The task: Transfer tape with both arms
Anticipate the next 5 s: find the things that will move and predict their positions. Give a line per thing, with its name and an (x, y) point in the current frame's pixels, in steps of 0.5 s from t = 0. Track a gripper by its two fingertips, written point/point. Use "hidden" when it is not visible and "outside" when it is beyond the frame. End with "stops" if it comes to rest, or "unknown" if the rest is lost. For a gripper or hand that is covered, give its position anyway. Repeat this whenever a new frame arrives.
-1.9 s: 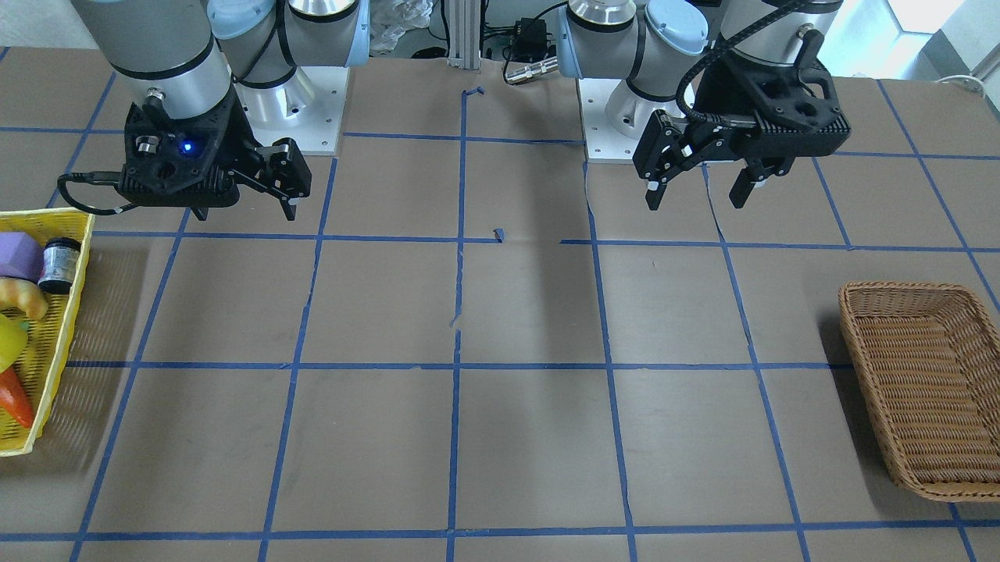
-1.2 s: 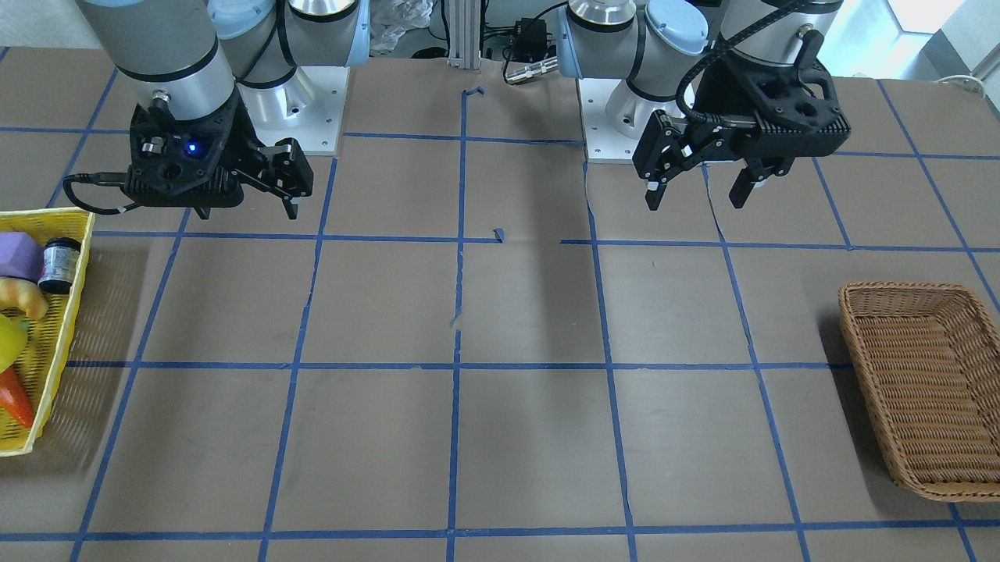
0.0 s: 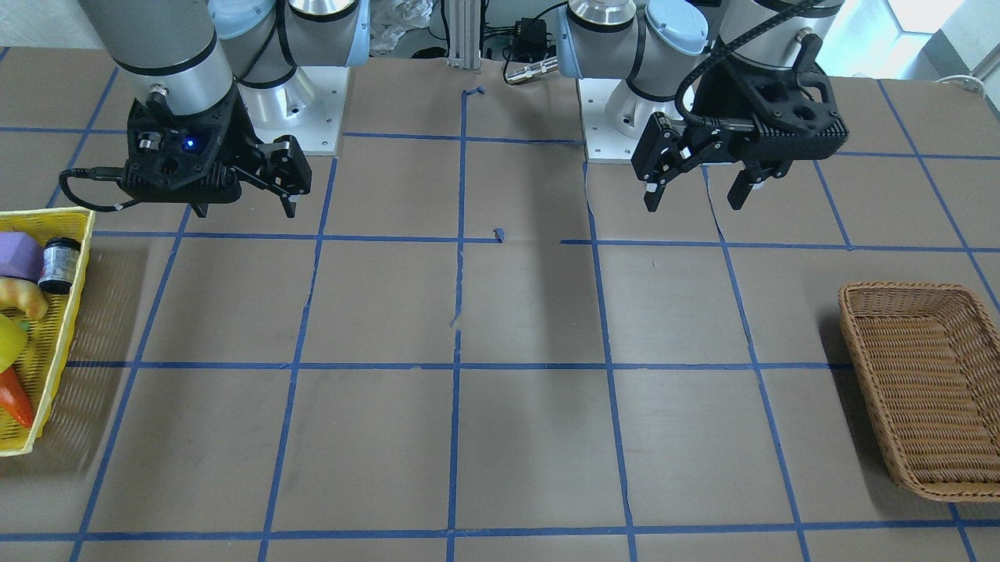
yellow tape roll: (2, 342) (2, 342) (2, 342) (2, 342) (2, 342) (2, 342) (2, 342) (1, 340) (0, 333) (31, 328) (104, 326)
robot's right gripper: (289, 212)/(209, 212) (290, 212)/(210, 212) (292, 212)/(212, 212) (250, 226)/(168, 219) (58, 283)/outside outside outside outside outside outside outside

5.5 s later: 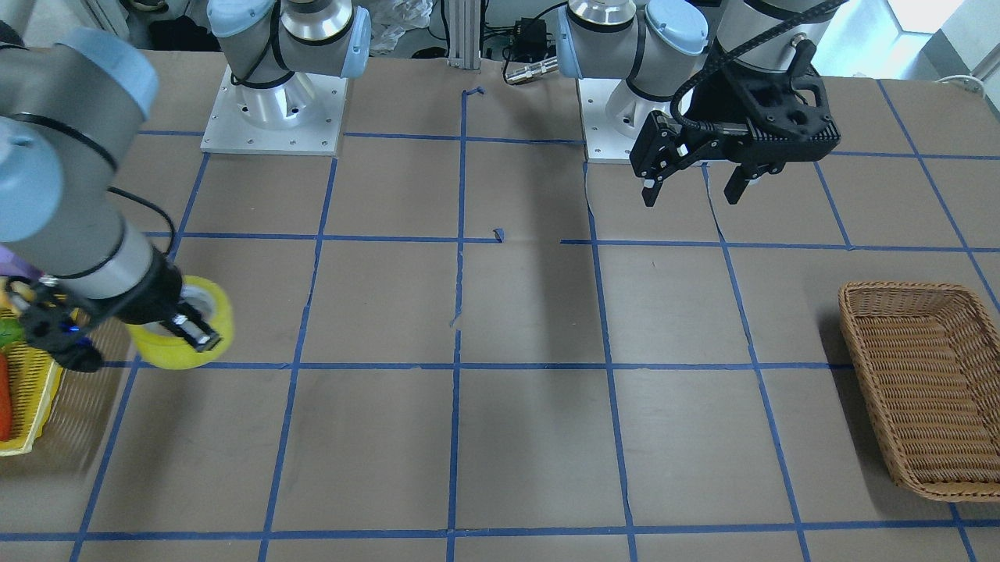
yellow tape roll: (181, 323) (293, 301) (405, 278) (461, 268) stops
robot's left gripper: (724, 199)/(650, 201) (725, 199)/(651, 201) (726, 199)/(651, 201) (726, 199)/(652, 201) (726, 198)/(652, 201) (723, 200)/(649, 202) (690, 202)/(621, 207) (583, 228)/(520, 227) (534, 236)/(479, 239) (523, 262)/(470, 265) (517, 270)/(473, 272)
robot's right gripper: (206, 340)/(195, 331) (404, 323)/(395, 313) (471, 292)/(463, 283) (483, 280)/(476, 272) (489, 289)/(473, 273) (483, 316)/(451, 287) (365, 322)/(310, 293) (232, 280)/(160, 255) (236, 249)/(158, 237) (237, 249)/(159, 238) (244, 249)/(167, 240)

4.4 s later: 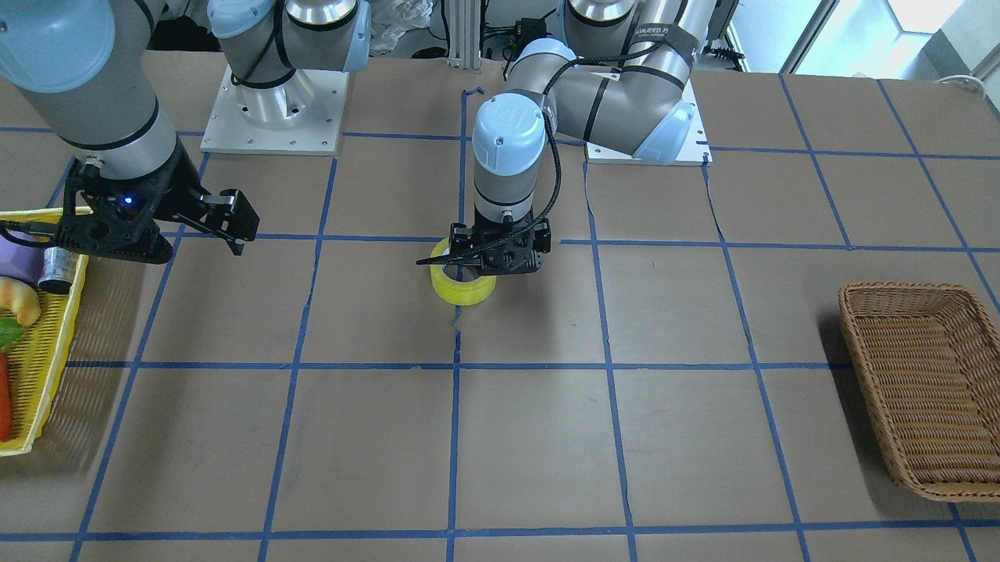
yellow tape roll: (464, 270) (464, 274) (464, 277) (495, 292) (668, 296) (807, 317) (877, 354) (940, 389) (933, 393) stops
robot's left gripper: (524, 259)/(472, 262) (518, 269)/(473, 272) (503, 275)/(482, 276) (512, 282)/(499, 282) (678, 309)/(664, 309) (925, 297)/(910, 295) (988, 381)/(973, 379) (972, 395)/(957, 393) (986, 394)/(935, 382) (862, 352)/(787, 337) (698, 259)/(620, 258)

